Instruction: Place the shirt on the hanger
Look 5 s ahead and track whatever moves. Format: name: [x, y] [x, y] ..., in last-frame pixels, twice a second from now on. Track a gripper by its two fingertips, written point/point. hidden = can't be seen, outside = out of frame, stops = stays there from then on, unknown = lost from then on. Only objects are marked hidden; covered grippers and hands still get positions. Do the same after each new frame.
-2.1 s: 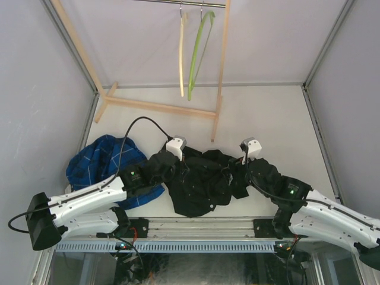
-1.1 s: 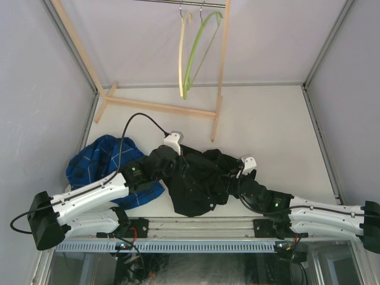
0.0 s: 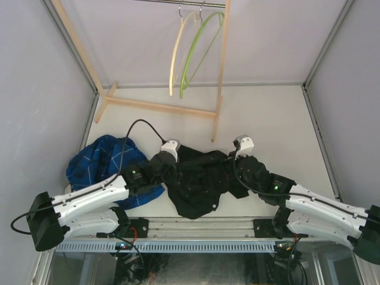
robot's left gripper: [181, 174]/[181, 174] [184, 169]/[184, 169] [184, 152]/[187, 153] [184, 156]/[188, 157] [180, 155]/[186, 155] [174, 152]/[187, 153] [153, 147]/[169, 148] [130, 154]/[151, 151] [123, 158]/[144, 155] [118, 157]/[140, 155] [118, 157]/[140, 154]
robot's right gripper: [223, 161]/[223, 161] [219, 163]/[219, 163] [219, 151]/[229, 148] [205, 170]/[211, 167] [201, 165]/[206, 164] [202, 159]/[209, 157] [219, 158]/[231, 155] [233, 163]/[251, 165] [224, 137]/[243, 137] [202, 79]/[222, 82] [179, 52]/[198, 57]

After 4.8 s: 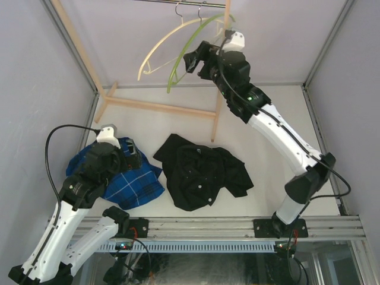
green plastic hanger: [197, 45] [199, 46] [201, 42] [202, 40] [206, 37] [200, 40] [206, 58] [204, 78] [205, 112] [205, 137] [203, 158]
robot's left gripper: [118, 157]/[140, 154] [118, 157]/[140, 154] [118, 157]/[140, 155] [118, 157]/[140, 155] [119, 157]/[141, 155] [119, 157]/[141, 155] [117, 157]/[139, 155] [114, 157]/[136, 154] [105, 145]/[129, 147] [122, 135]/[144, 152] [153, 131]/[168, 155]
robot's right gripper: [185, 56]/[205, 60] [173, 50]/[187, 53] [179, 52]/[183, 53] [185, 57]/[187, 57] [193, 58]/[194, 58] [187, 63]/[189, 63] [196, 85]/[197, 85] [194, 107]/[195, 107] [201, 145]/[202, 144] [211, 175]/[212, 174] [207, 183]/[207, 183]

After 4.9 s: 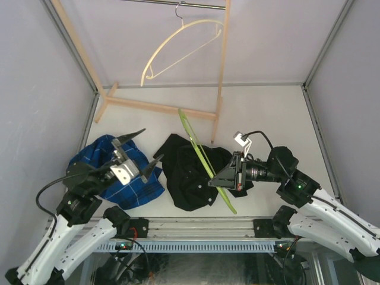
green plastic hanger: [204, 157] [199, 163] [196, 168] [193, 173] [193, 177] [195, 176] [195, 173] [195, 172] [200, 170] [213, 165] [231, 158]
robot's left gripper: [147, 130]/[164, 154] [164, 125]/[175, 145] [172, 128]/[176, 136] [175, 132]/[176, 136] [175, 139]/[176, 141] [173, 139]/[173, 140] [172, 137]/[172, 137] [173, 138]/[173, 139] [172, 140]/[173, 141] [161, 128]/[173, 149] [143, 136]/[163, 148]
robot's right gripper: [208, 183]/[208, 182] [206, 187]/[206, 186] [203, 192]/[202, 192] [202, 194]/[202, 193] [209, 181]/[208, 176] [218, 161]/[225, 152] [202, 165]/[212, 154] [191, 169]/[199, 161] [190, 162]/[192, 160] [204, 152]/[206, 151] [232, 151]/[234, 150]

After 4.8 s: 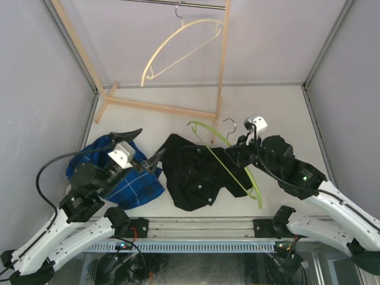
black button shirt: [200, 172] [200, 172] [200, 172] [200, 172] [200, 172] [199, 170] [196, 166] [194, 164] [193, 164] [192, 158] [191, 154]
green plastic hanger: [230, 157] [233, 159] [236, 162] [238, 165] [240, 165] [239, 166] [236, 167] [238, 164] [234, 164] [224, 159] [220, 153]
robot's left gripper: [145, 130]/[165, 148] [151, 154]/[170, 157] [162, 162]/[178, 160] [176, 163]/[184, 162] [180, 162]/[180, 162] [171, 145]/[171, 145] [168, 134]/[168, 134] [169, 134]/[169, 134] [167, 132]/[167, 132] [174, 120]/[174, 120] [191, 107]/[191, 107]
robot's right gripper: [226, 149]/[228, 148] [237, 160]/[239, 158] [240, 161]/[242, 160] [241, 162]/[243, 161] [243, 162]/[244, 160] [244, 165]/[246, 163] [238, 165]/[239, 163] [245, 163]/[246, 161] [237, 167]/[238, 165] [223, 156]/[225, 154] [226, 139]/[227, 138]

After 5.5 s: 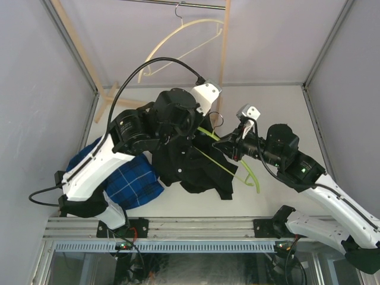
black button shirt: [192, 154] [191, 135] [198, 145] [202, 150] [201, 148] [199, 144] [207, 140] [212, 158] [211, 175] stops
green plastic hanger: [218, 148] [223, 129] [226, 138] [229, 150] [229, 149] [226, 146] [234, 147] [239, 164] [242, 178] [244, 176] [248, 176]
robot's left gripper: [199, 116]/[199, 116] [202, 110]/[202, 110] [205, 122]/[205, 122] [198, 142]/[198, 142] [200, 143]/[200, 143] [219, 165]/[220, 166] [185, 152]/[199, 170] [148, 148]/[167, 161] [164, 153]/[175, 162] [169, 164]/[178, 171] [172, 163]/[172, 163]
robot's right gripper: [214, 142]/[216, 140] [222, 123]/[224, 122] [223, 128]/[225, 127] [230, 145]/[232, 144] [238, 148]/[240, 147] [227, 136]/[229, 136] [243, 142]/[245, 140] [251, 163]/[252, 161] [252, 174]/[253, 172] [256, 171]/[257, 169] [255, 174]/[256, 172]

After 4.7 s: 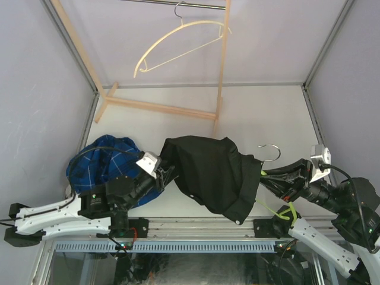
black button shirt: [211, 175] [216, 172] [221, 170] [218, 172] [215, 171] [207, 166] [209, 164] [214, 156] [208, 162] [207, 160] [204, 160]
green plastic hanger: [245, 177] [251, 175] [254, 174] [252, 174] [252, 174] [254, 174] [260, 173] [260, 160] [237, 154] [226, 153] [224, 153]
robot's left gripper: [169, 162]/[175, 166] [167, 164]/[167, 164] [159, 164]/[169, 170] [170, 156]/[182, 163] [164, 157]/[164, 157] [146, 161]/[146, 161] [144, 164]/[144, 164] [142, 161]/[161, 163] [166, 138]/[186, 148] [194, 140]/[212, 153] [204, 120]/[206, 122]
robot's right gripper: [255, 173]/[256, 171] [262, 171]/[263, 169] [265, 171]/[266, 169] [263, 172]/[264, 169] [263, 171]/[264, 169] [264, 171]/[266, 169] [270, 173]/[271, 171] [271, 156]/[272, 154] [235, 146]/[237, 145] [225, 145]/[227, 144] [222, 142]/[223, 141]

